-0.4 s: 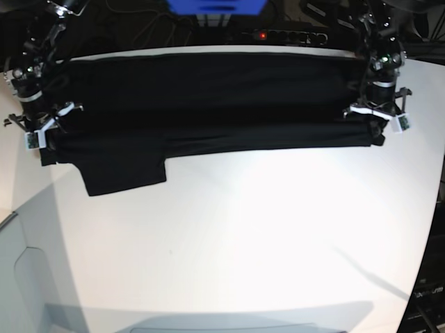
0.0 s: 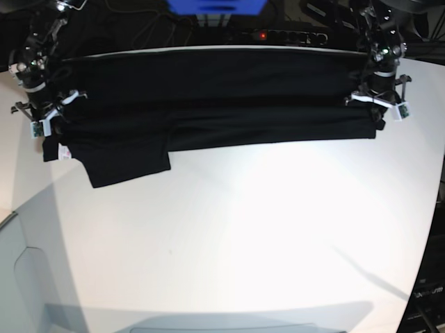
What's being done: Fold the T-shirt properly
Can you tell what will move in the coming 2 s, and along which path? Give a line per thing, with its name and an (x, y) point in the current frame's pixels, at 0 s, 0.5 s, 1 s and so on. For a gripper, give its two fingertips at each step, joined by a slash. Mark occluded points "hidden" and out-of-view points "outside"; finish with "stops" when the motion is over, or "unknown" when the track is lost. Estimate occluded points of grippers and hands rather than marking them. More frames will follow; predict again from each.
robot's right gripper: (63, 132)/(61, 132) (54, 137)/(34, 140) (101, 182)/(80, 188) (108, 183)/(91, 186) (97, 175)/(96, 175)

